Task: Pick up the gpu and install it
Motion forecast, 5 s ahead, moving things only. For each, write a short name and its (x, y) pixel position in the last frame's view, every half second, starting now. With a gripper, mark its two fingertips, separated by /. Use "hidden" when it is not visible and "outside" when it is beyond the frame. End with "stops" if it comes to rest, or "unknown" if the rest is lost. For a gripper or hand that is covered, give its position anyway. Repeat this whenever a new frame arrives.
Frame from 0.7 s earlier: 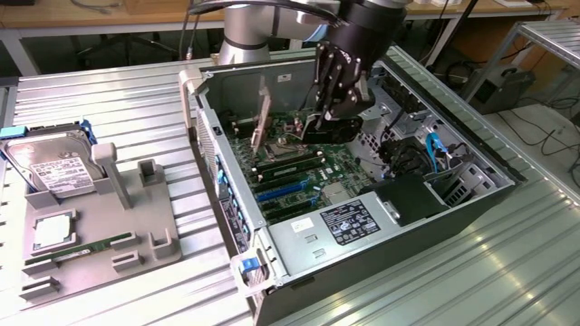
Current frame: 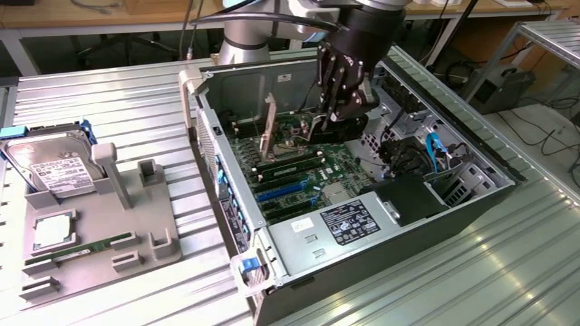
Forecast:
graphics card with metal bracket: (316, 130) (312, 135) (307, 141) (301, 148) (296, 153) (292, 158) (289, 163) (288, 166) (285, 170) (283, 173) (282, 175)
gripper: (324, 122)/(329, 129) (322, 126)/(327, 133) (315, 133)/(319, 141) (308, 139)/(313, 147) (304, 144)/(309, 152) (298, 150)/(302, 158) (297, 154)/(301, 162) (296, 157)/(300, 164) (294, 163)/(298, 170) (291, 167)/(295, 174) (290, 168)/(294, 175)

